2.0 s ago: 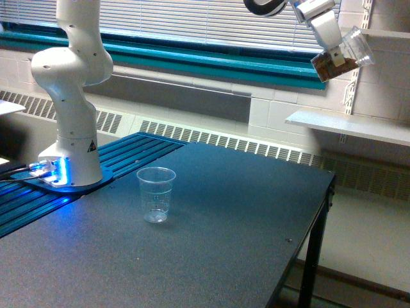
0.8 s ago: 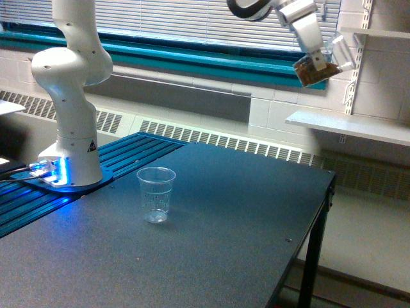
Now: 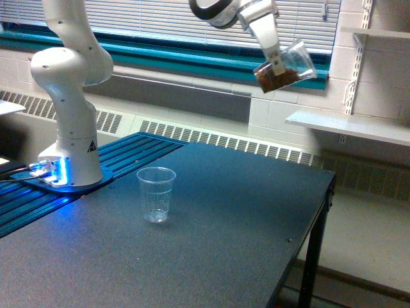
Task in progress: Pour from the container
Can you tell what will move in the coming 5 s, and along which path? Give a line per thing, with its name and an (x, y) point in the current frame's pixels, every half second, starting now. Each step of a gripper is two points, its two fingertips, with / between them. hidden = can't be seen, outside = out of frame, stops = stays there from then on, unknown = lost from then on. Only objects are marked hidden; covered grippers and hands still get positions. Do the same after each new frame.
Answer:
clear plastic pouring cup: (285, 68) (256, 74) (227, 83) (207, 90) (184, 92) (170, 98) (159, 97) (149, 100) (144, 104) (141, 106) (137, 108)
pile of brown almonds: (275, 78) (246, 85) (217, 94) (196, 100) (174, 102) (160, 107) (149, 105) (141, 107) (140, 109) (141, 112) (140, 114)
gripper: (281, 77)/(281, 78) (252, 84)/(252, 84) (224, 94)/(224, 94) (203, 100)/(204, 101) (182, 103)/(183, 103) (167, 108)/(169, 108) (155, 105)/(157, 105) (145, 109)/(147, 108) (140, 110)/(142, 110) (136, 111)/(139, 111) (134, 111)/(136, 111)

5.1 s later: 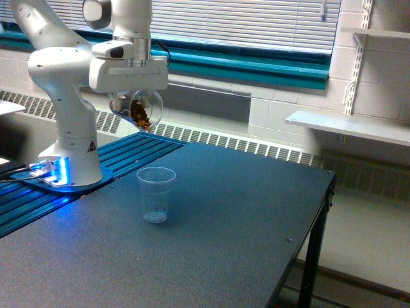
clear plastic pouring cup: (136, 108) (131, 114) (133, 117) (134, 121) (134, 125) (133, 129) (134, 134) (138, 139) (145, 146) (155, 148) (161, 146)
pile of brown almonds: (139, 114) (133, 123) (136, 130) (141, 149) (147, 178) (155, 209) stops
gripper: (132, 112)/(135, 111) (127, 117)/(130, 117) (129, 121)/(132, 121) (130, 124)/(132, 124) (129, 126)/(132, 126) (128, 130)/(131, 130) (129, 136)/(132, 136) (133, 140)/(136, 140) (140, 146)/(143, 145) (150, 148)/(152, 147) (157, 147)/(159, 147)

